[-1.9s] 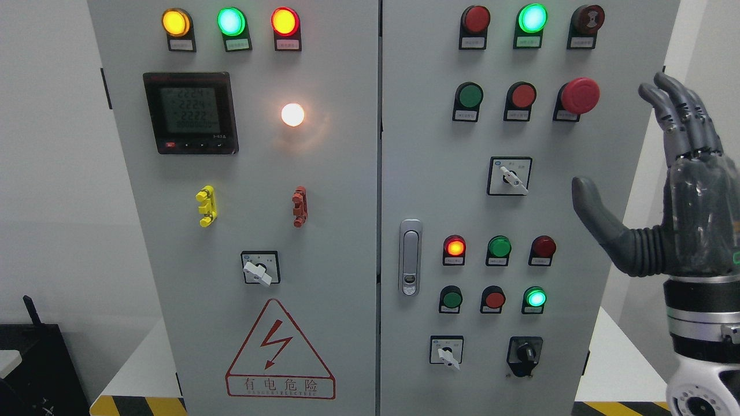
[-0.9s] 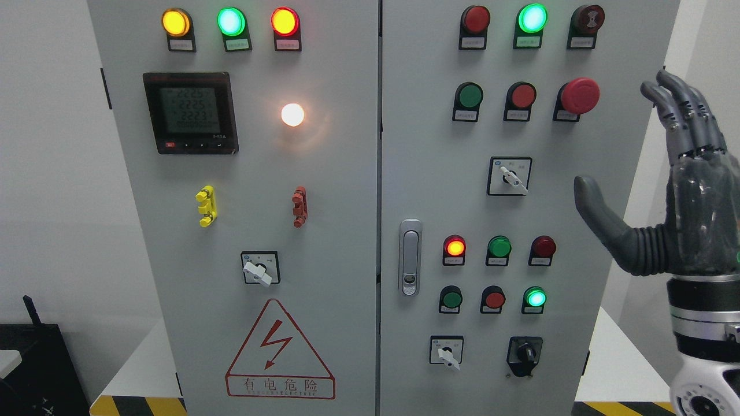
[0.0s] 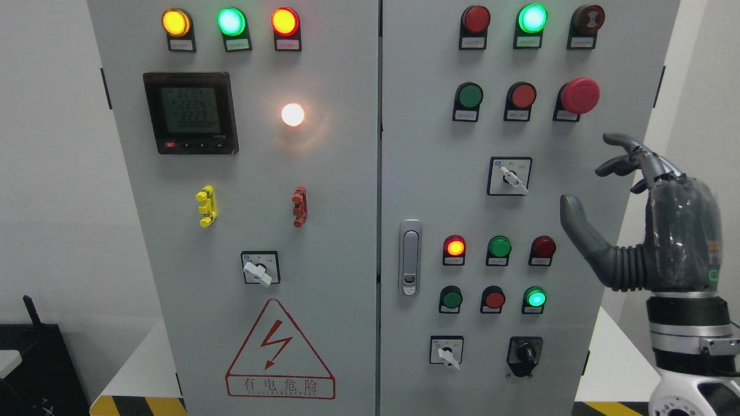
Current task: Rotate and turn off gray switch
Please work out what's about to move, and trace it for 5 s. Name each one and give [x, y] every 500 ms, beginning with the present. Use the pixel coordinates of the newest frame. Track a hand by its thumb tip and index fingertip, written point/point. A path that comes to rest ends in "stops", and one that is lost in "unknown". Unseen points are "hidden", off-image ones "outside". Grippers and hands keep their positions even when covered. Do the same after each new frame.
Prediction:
dark gray robot hand: [568, 198]/[605, 138] [546, 213]/[580, 171] [517, 210]/[552, 174] [505, 204]/[539, 173] [495, 199]/[529, 173] [493, 197]/[529, 175] [493, 195]/[528, 176] [498, 190]/[532, 175] [501, 187]/[536, 177] [499, 185]/[534, 179] [494, 184]/[528, 180]

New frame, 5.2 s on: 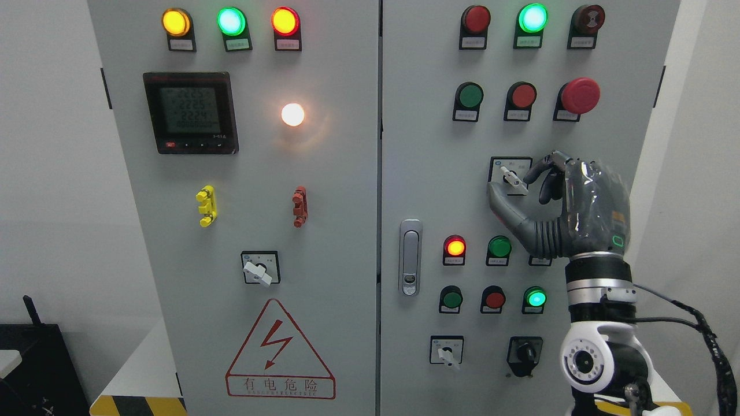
dark gray robot hand: [493, 184]/[525, 180] [490, 183]/[523, 181] [496, 179]/[523, 181] [496, 179]/[523, 181] [496, 179]/[523, 181] [498, 177]/[523, 183] [498, 176]/[523, 183] [499, 175]/[522, 185] [499, 174]/[522, 186] [501, 172]/[522, 187] [504, 169]/[522, 188]

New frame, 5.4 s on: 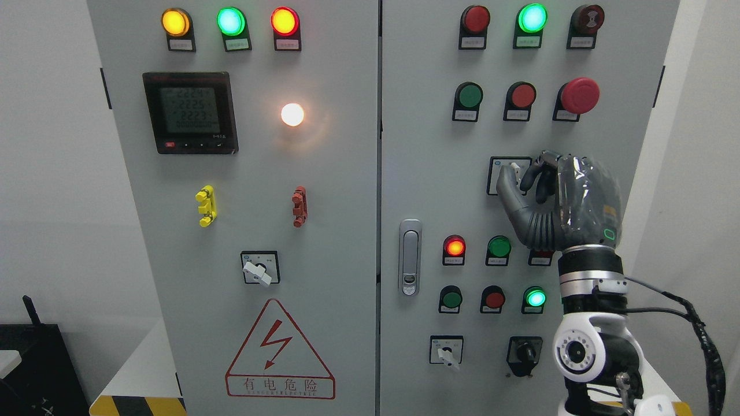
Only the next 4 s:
dark gray robot hand: [506, 168]/[523, 188] [506, 168]/[523, 188] [503, 173]/[521, 192] [505, 173]/[525, 191] [512, 175]/[536, 192] [512, 183]/[541, 187] [505, 215]/[532, 174] [512, 236]/[548, 168] [520, 242]/[565, 157]

